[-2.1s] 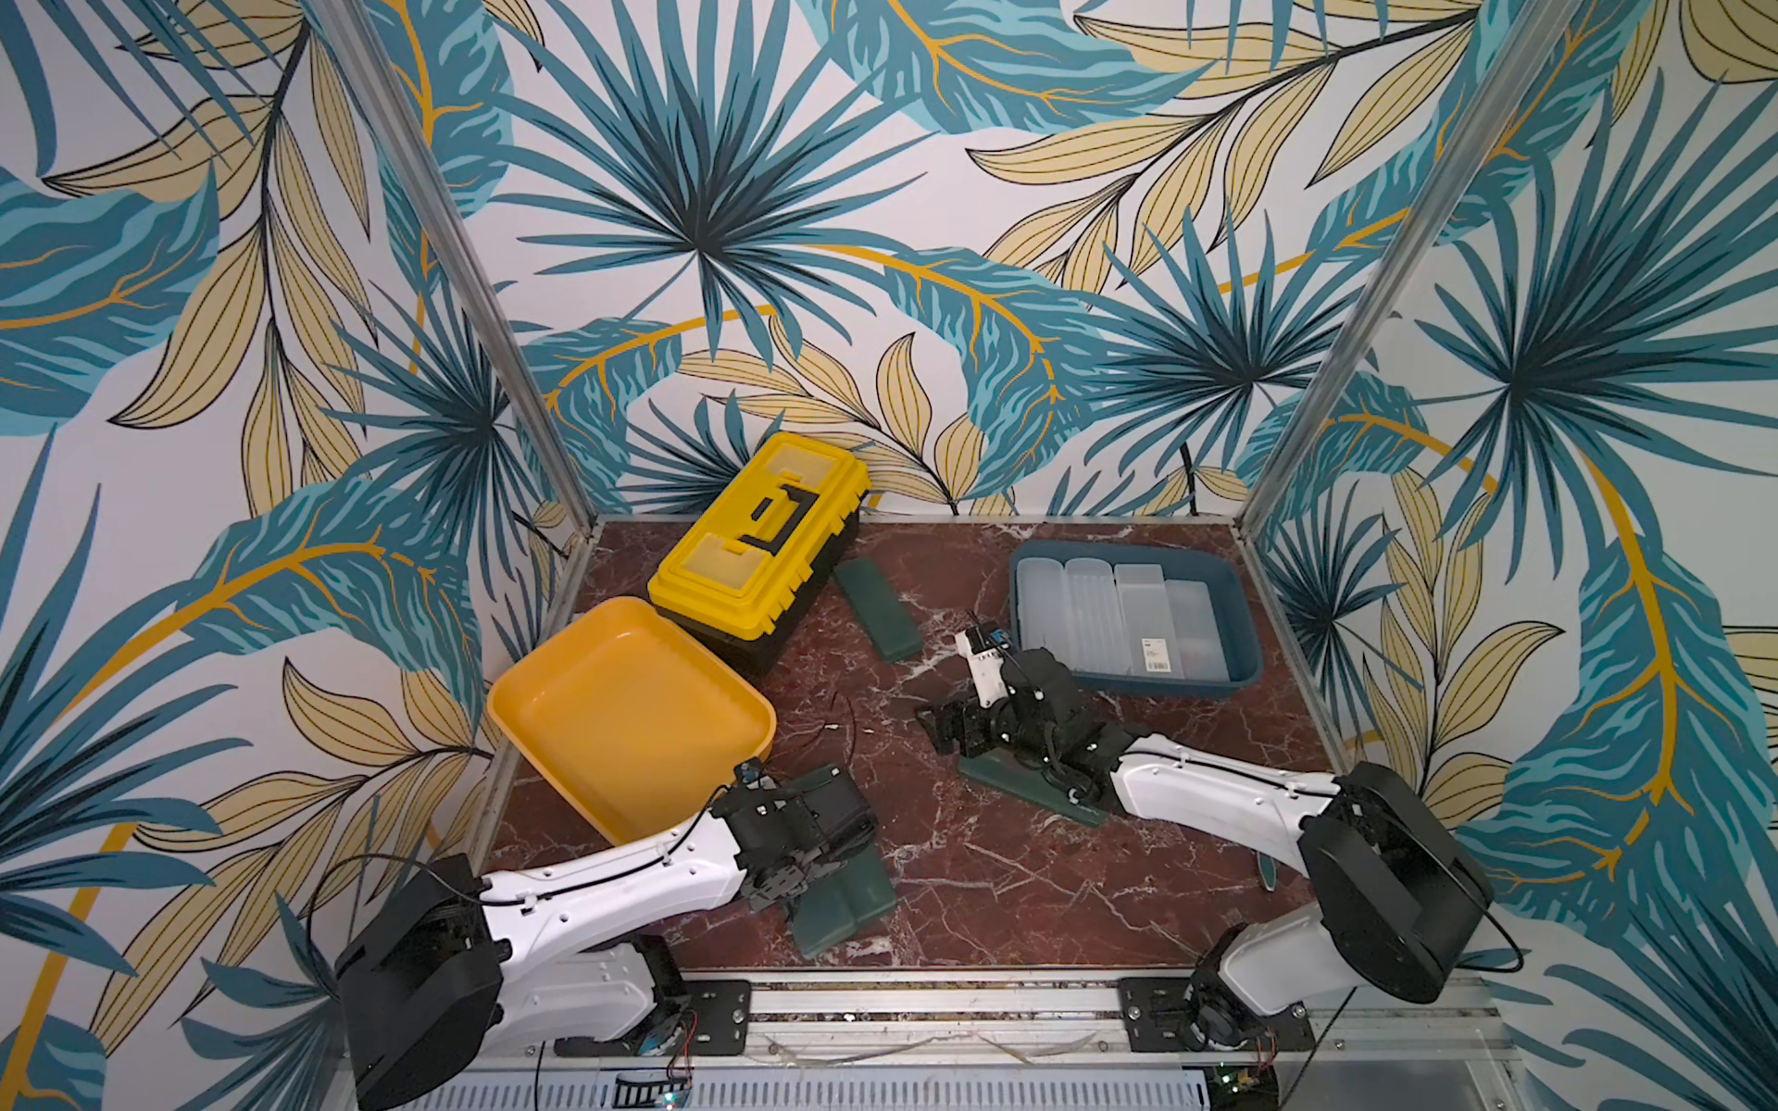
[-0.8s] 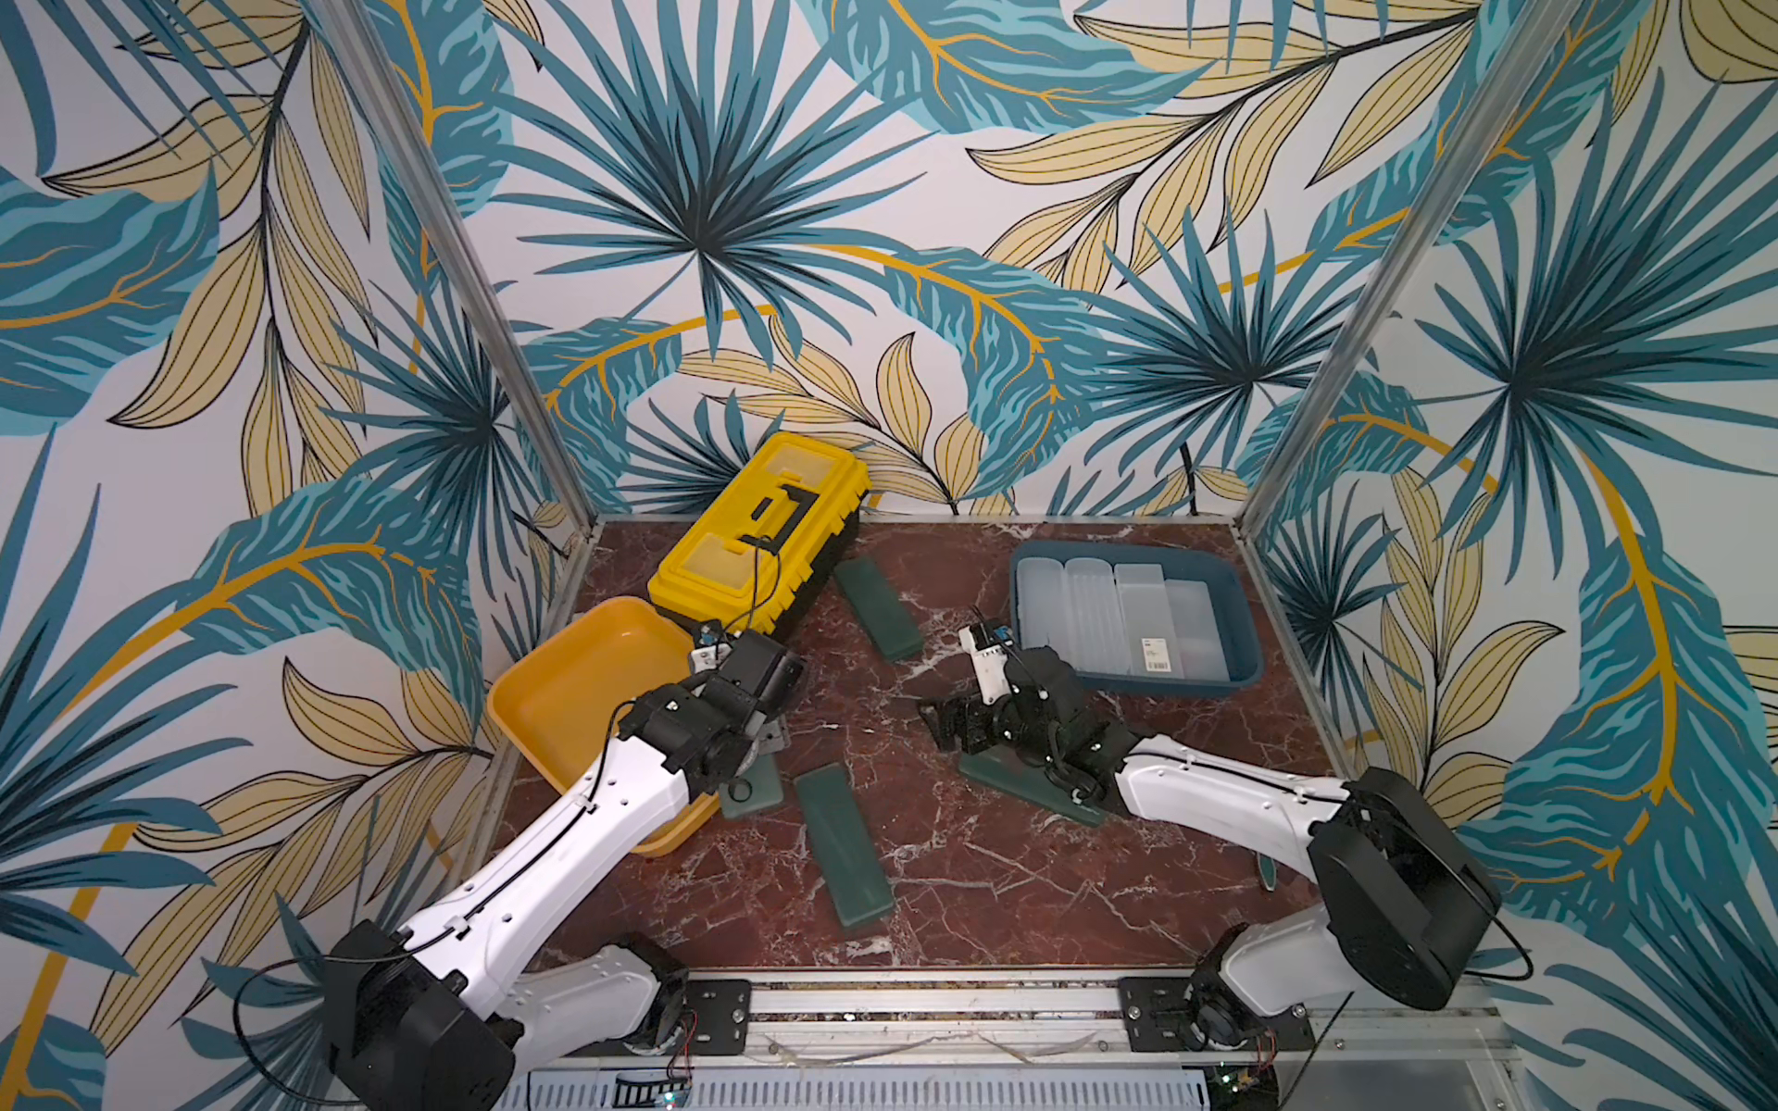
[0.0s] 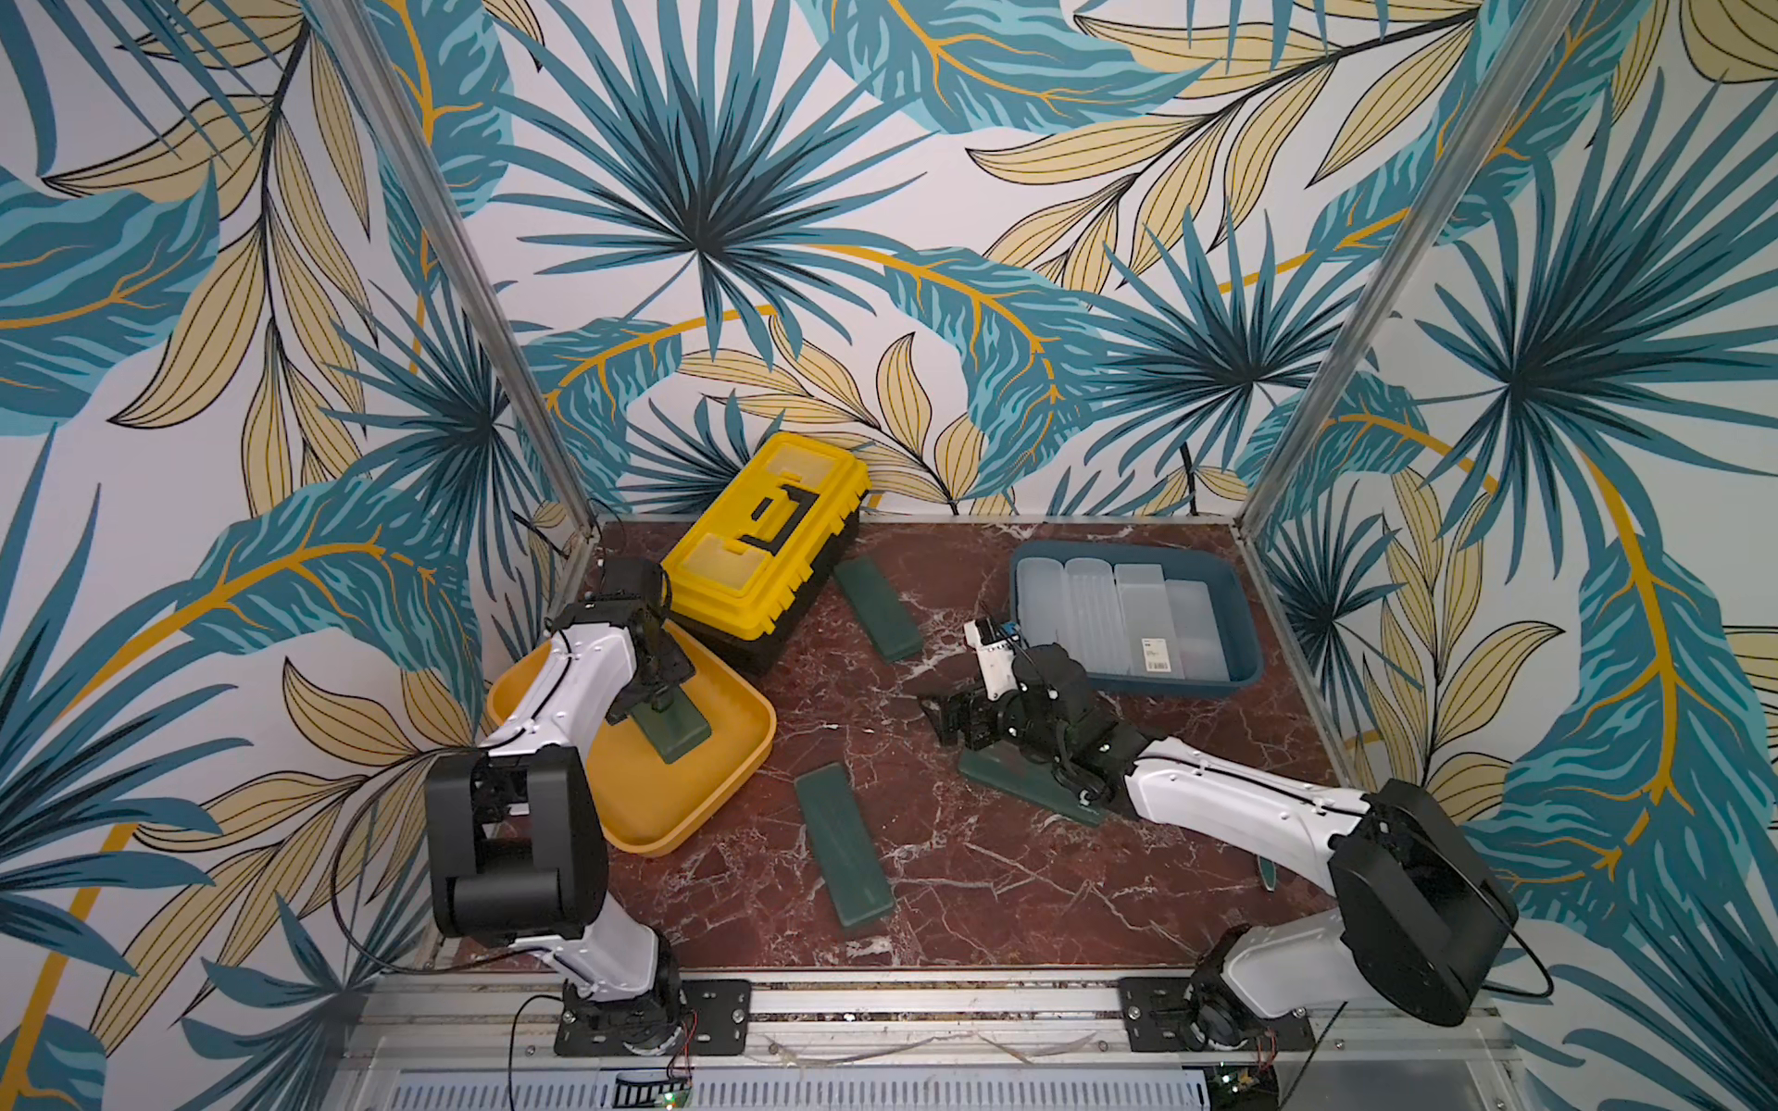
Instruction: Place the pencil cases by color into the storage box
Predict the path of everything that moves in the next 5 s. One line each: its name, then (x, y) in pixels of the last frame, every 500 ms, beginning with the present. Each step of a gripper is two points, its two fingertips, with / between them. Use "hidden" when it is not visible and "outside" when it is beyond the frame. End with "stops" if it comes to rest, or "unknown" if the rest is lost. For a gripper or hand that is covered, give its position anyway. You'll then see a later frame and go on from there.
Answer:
left gripper: (622, 703)/(683, 675) (628, 694)/(683, 661) (625, 687)/(681, 654) (625, 684)/(683, 653) (623, 659)/(671, 626) (622, 655)/(670, 622) (647, 665)/(694, 637) (710, 689)/(755, 673) (745, 693)/(789, 682) (722, 667)/(766, 651) (680, 640)/(723, 619)
right gripper: (922, 697)/(942, 742) (922, 697)/(942, 742) (922, 697)/(942, 742) (920, 695)/(939, 742) (912, 697)/(937, 742) (893, 687)/(921, 730) (886, 679)/(916, 722) (898, 677)/(927, 720) stops

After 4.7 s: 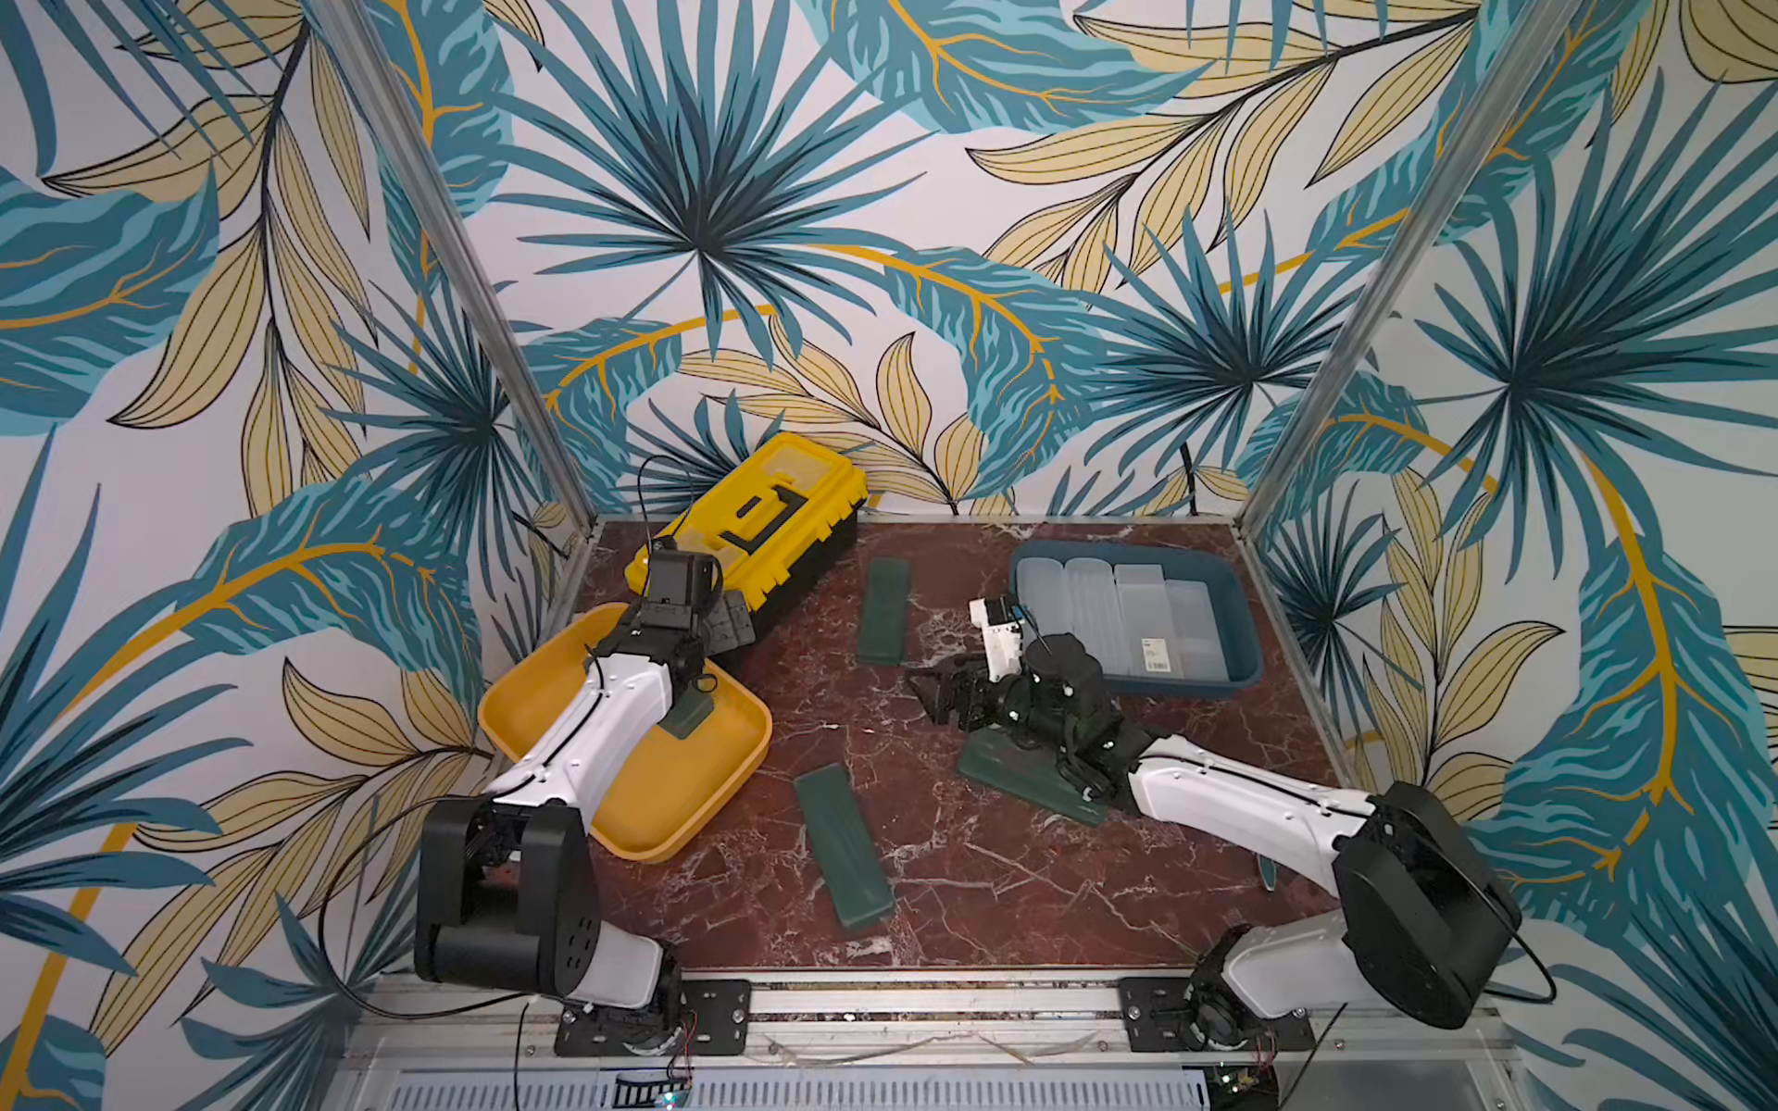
dark green pencil case: (650, 686) (650, 686) (650, 686) (650, 686) (650, 686) (650, 686) (655, 684) (670, 673) (681, 665) stops
yellow storage tray: (625, 730) (625, 730) (625, 730) (625, 730) (625, 730) (625, 730) (633, 727) (662, 713) (684, 699) stops
left gripper: (708, 655)/(753, 639) (661, 630)/(703, 605) (637, 604)/(681, 574) (646, 620)/(687, 594) (663, 675)/(705, 657) (667, 698)/(708, 680) (667, 703)/(708, 686) (667, 703)/(708, 686) (667, 703)/(708, 686) (708, 735)/(751, 724) (778, 789)/(822, 786)
right gripper: (906, 675)/(933, 719) (903, 680)/(931, 725) (881, 685)/(905, 727) (805, 686)/(816, 728) (765, 711)/(773, 755) (746, 722)/(757, 769) (751, 703)/(765, 749) (783, 659)/(796, 702) (837, 619)/(846, 660) (889, 602)/(897, 645) (936, 597)/(942, 642)

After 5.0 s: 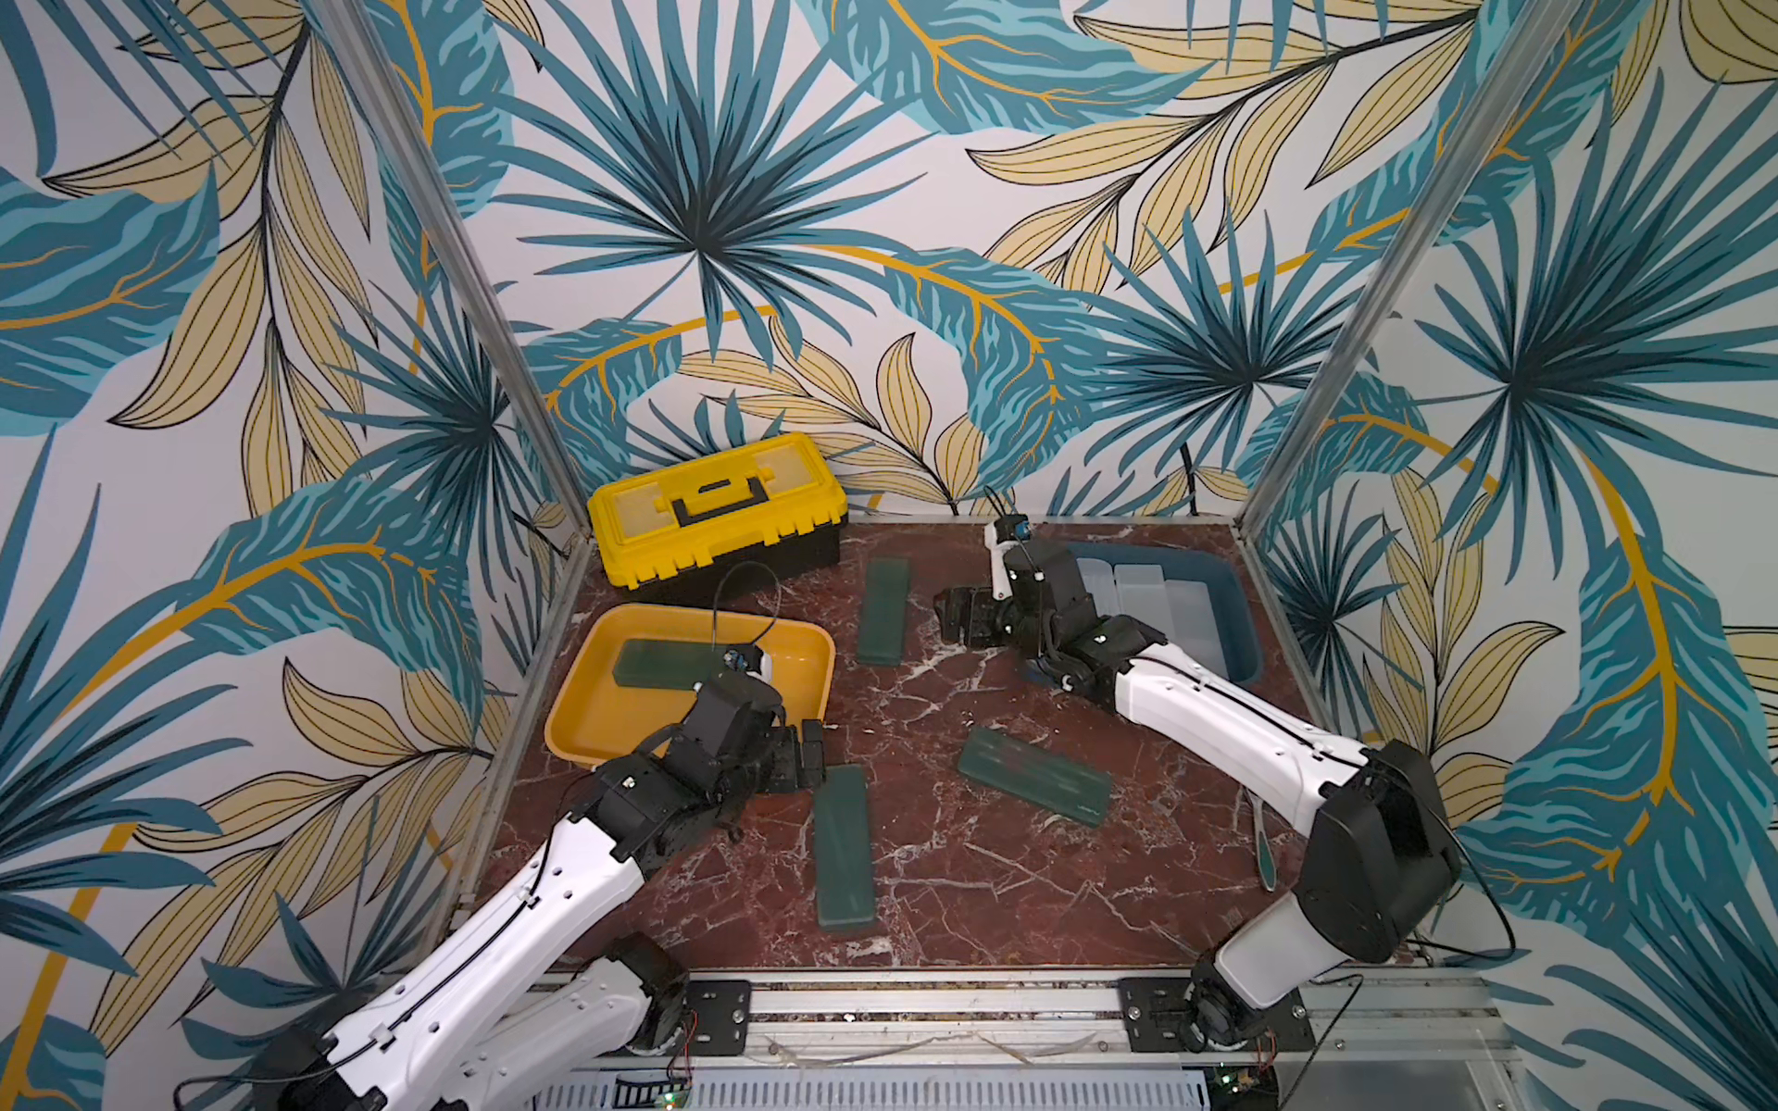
dark green pencil case: (842, 844) (842, 844) (842, 844) (843, 844) (848, 844) (869, 840) (910, 803) (855, 715) (767, 653) (770, 667) (773, 678)
left gripper: (778, 789)/(822, 786) (825, 847)/(883, 844) (817, 869)/(881, 869) (817, 868)/(881, 868) (820, 865)/(884, 866) (840, 855)/(904, 860) (880, 815)/(942, 829) (825, 731)/(884, 743) (739, 678)/(803, 678) (742, 683)/(806, 683) (744, 694)/(807, 695)
right gripper: (936, 597)/(942, 642) (950, 611)/(959, 653) (959, 611)/(967, 655) (960, 618)/(968, 662) (966, 620)/(974, 665) (982, 615)/(991, 660) (1011, 611)/(1020, 658) (1010, 611)/(1018, 658) (1003, 611)/(1011, 658) (978, 614)/(986, 658) (974, 613)/(983, 657)

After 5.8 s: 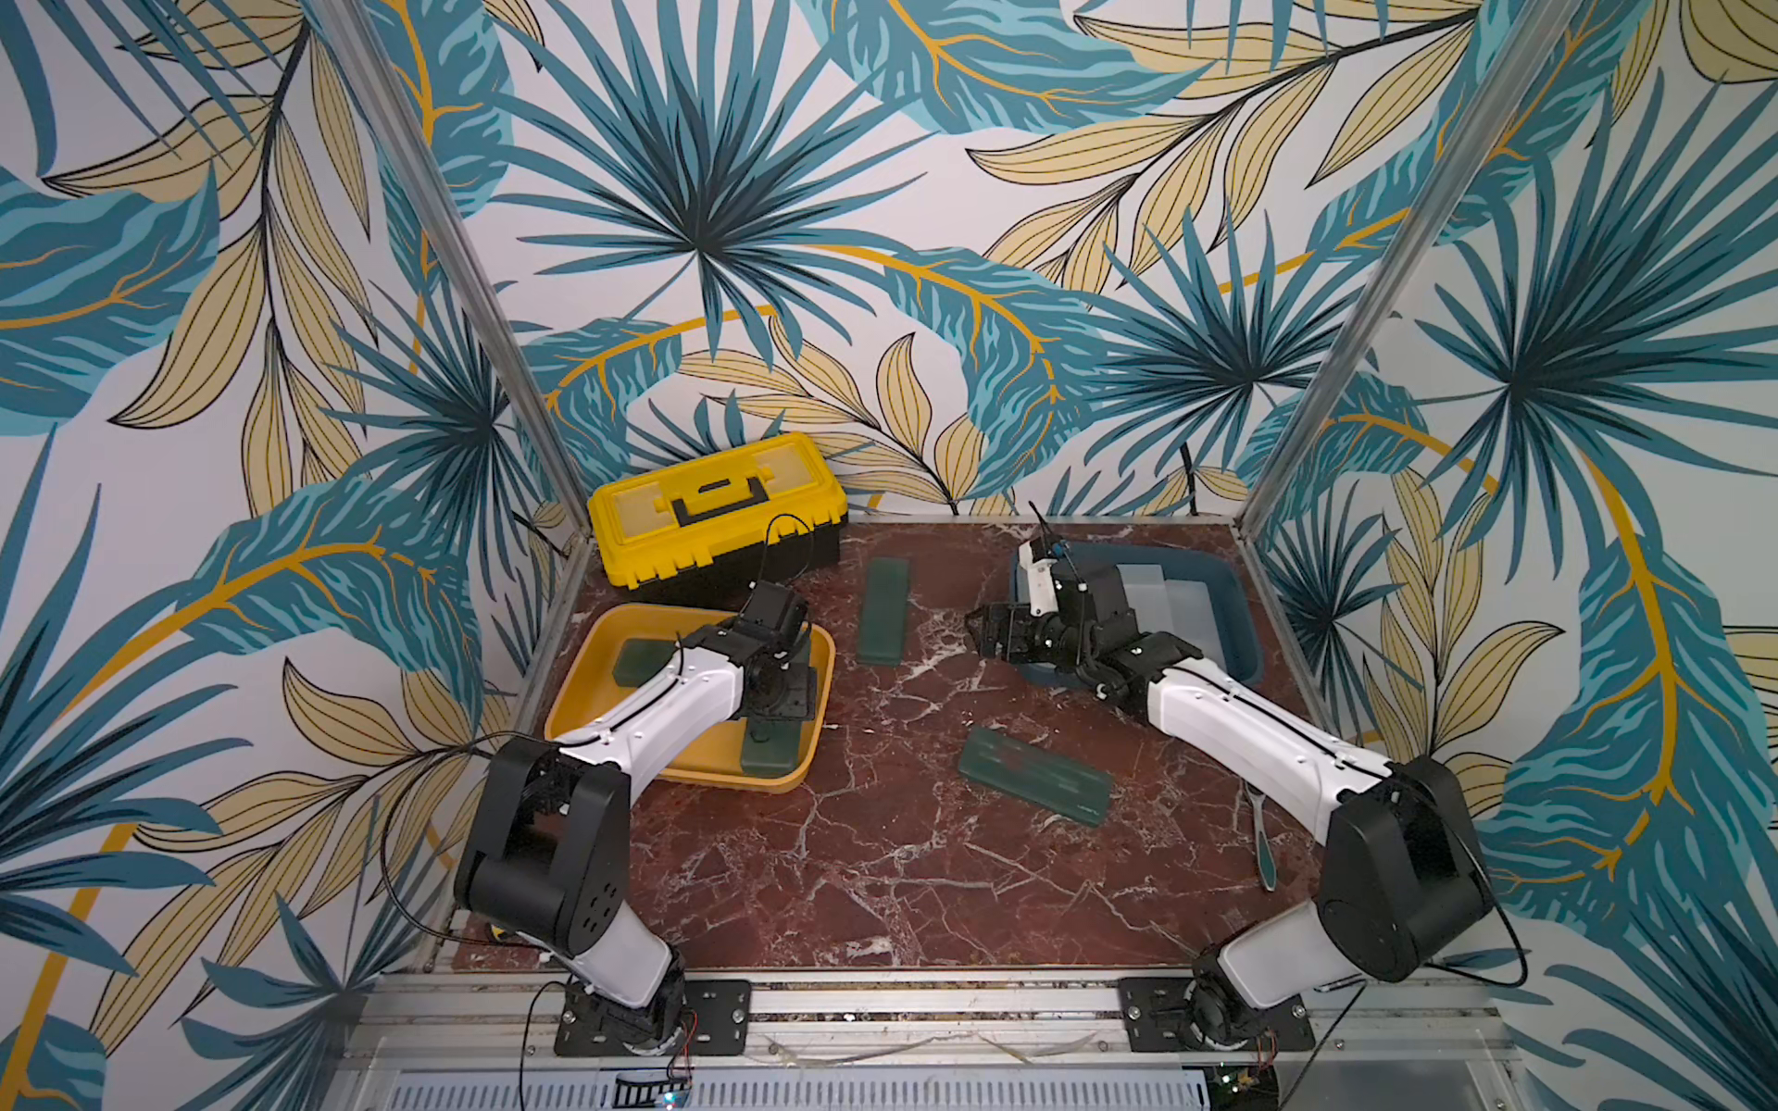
left gripper: (747, 711)/(808, 714) (756, 719)/(817, 722) (758, 722)/(819, 725) (761, 722)/(825, 728) (791, 707)/(848, 709) (840, 675)/(895, 676) (892, 641)/(948, 645) (884, 618)/(941, 622) (866, 607)/(924, 610) (861, 608)/(919, 612) (858, 622)/(917, 628)
right gripper: (967, 611)/(978, 655) (967, 611)/(978, 655) (964, 617)/(975, 658) (964, 617)/(975, 658) (967, 613)/(979, 655) (986, 614)/(997, 657) (1018, 618)/(1029, 663) (1020, 619)/(1031, 662) (1009, 615)/(1020, 655) stops

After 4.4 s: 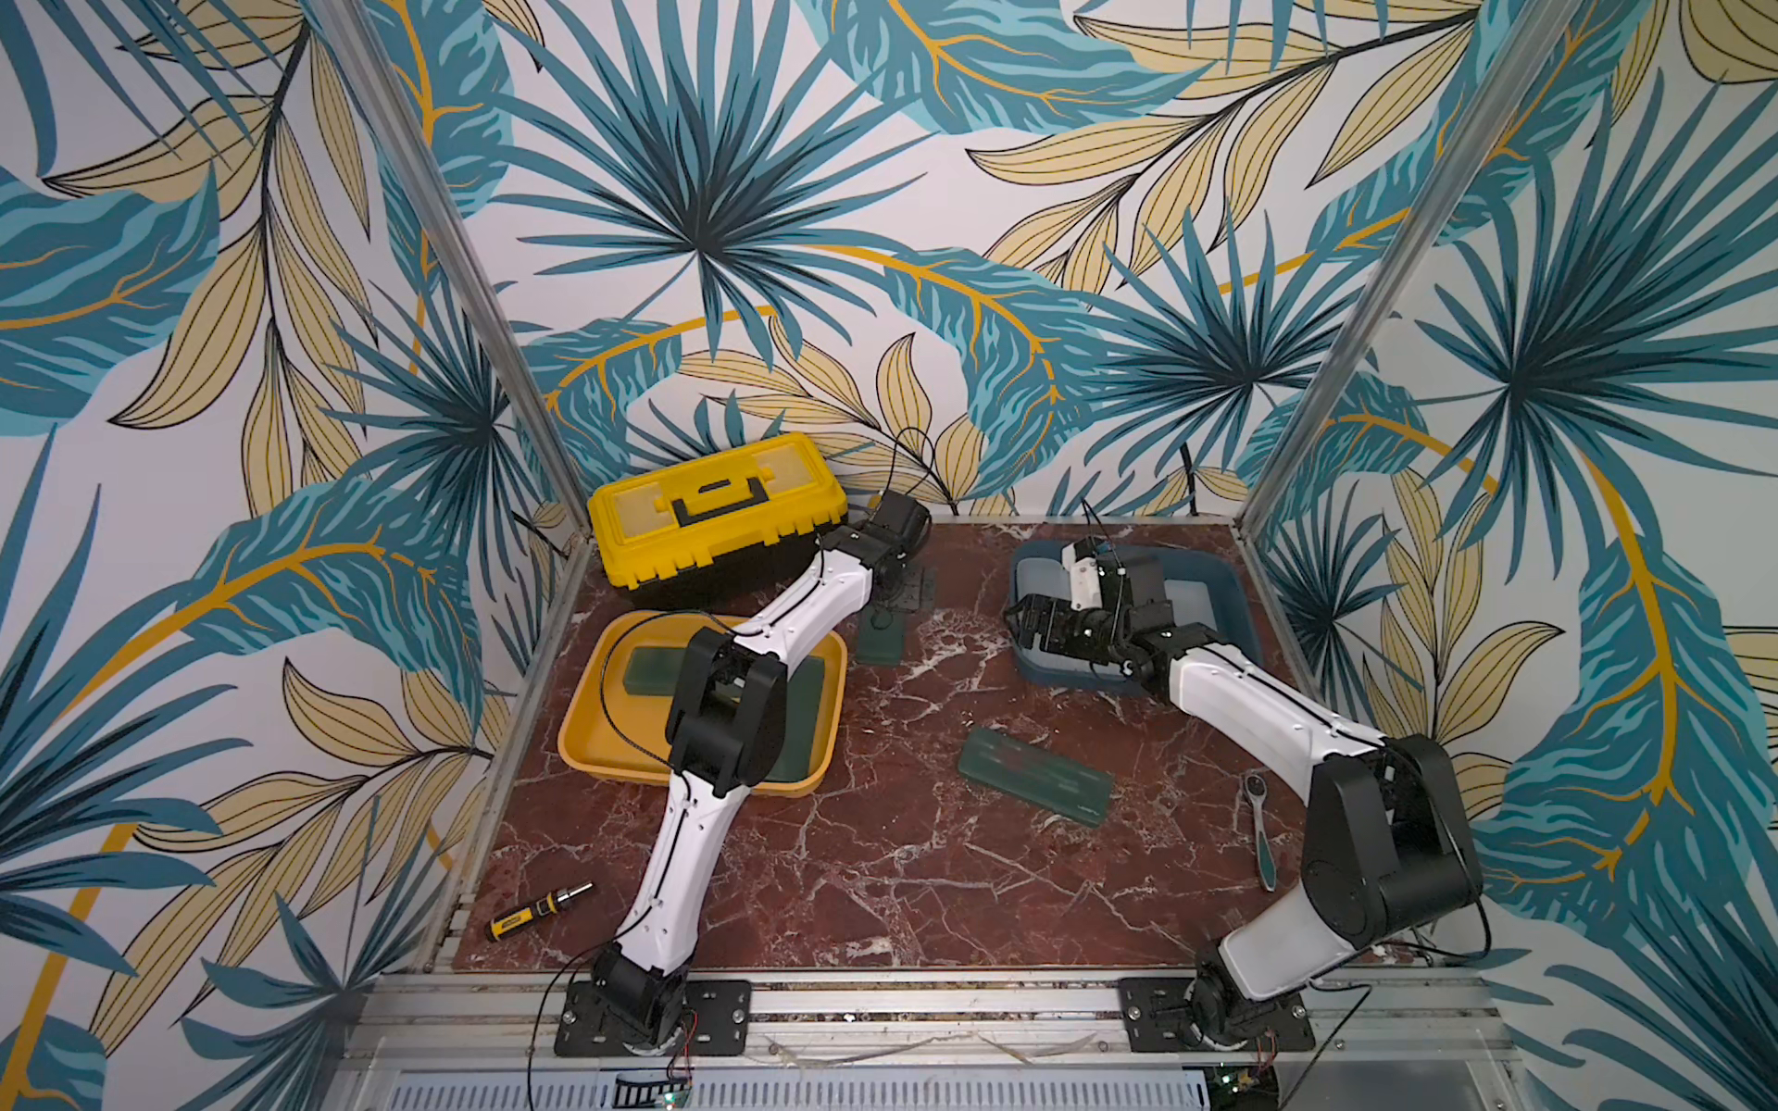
dark green pencil case: (883, 611) (886, 611) (888, 611) (902, 602) (858, 632) (798, 673) (746, 709) (723, 726) (709, 732) stops
left gripper: (861, 605)/(920, 608) (859, 619)/(917, 624) (861, 622)/(919, 628) (875, 611)/(933, 617) (830, 640)/(890, 642) (770, 679)/(832, 677) (717, 717)/(778, 706) (693, 749)/(738, 710) (685, 763)/(721, 709) stops
right gripper: (1003, 608)/(1014, 647) (1001, 608)/(1014, 647) (1000, 613)/(1014, 652) (1005, 614)/(1016, 655) (1008, 615)/(1019, 656) (1011, 616)/(1023, 657) (1000, 623)/(1014, 664) (933, 652)/(961, 694) (897, 659)/(932, 702) stops

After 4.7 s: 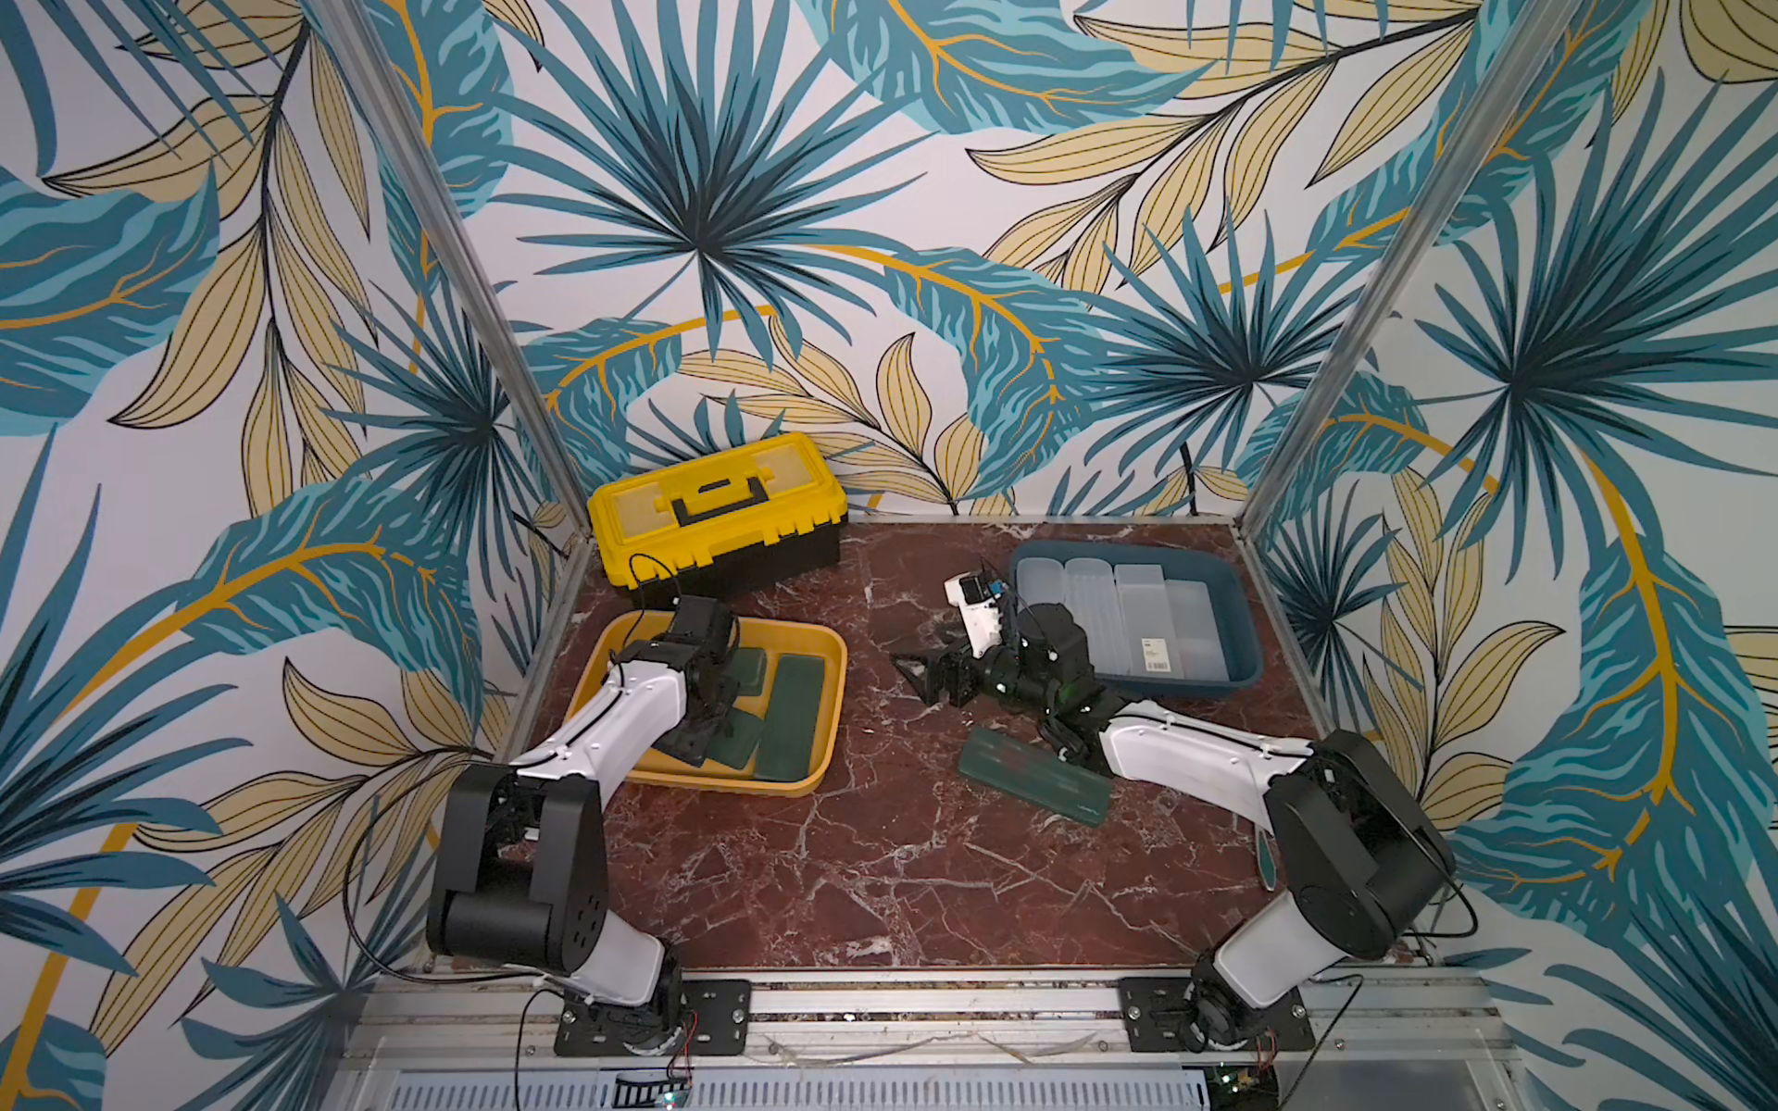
left gripper: (683, 764)/(714, 708) (685, 764)/(714, 708) (686, 764)/(714, 708) (686, 764)/(714, 708) (692, 719)/(736, 687) (736, 658)/(790, 647) (819, 653)/(863, 635) (914, 718)/(952, 682) (949, 748)/(983, 712) (951, 750)/(984, 712) (930, 737)/(955, 691)
right gripper: (892, 655)/(928, 700) (891, 659)/(927, 703) (890, 662)/(926, 707) (889, 664)/(925, 708) (892, 662)/(927, 706) (912, 646)/(942, 693) (967, 633)/(988, 680) (1053, 647)/(1061, 685) (1087, 721)/(1082, 753) (1092, 754)/(1072, 785) (1071, 753)/(1050, 784)

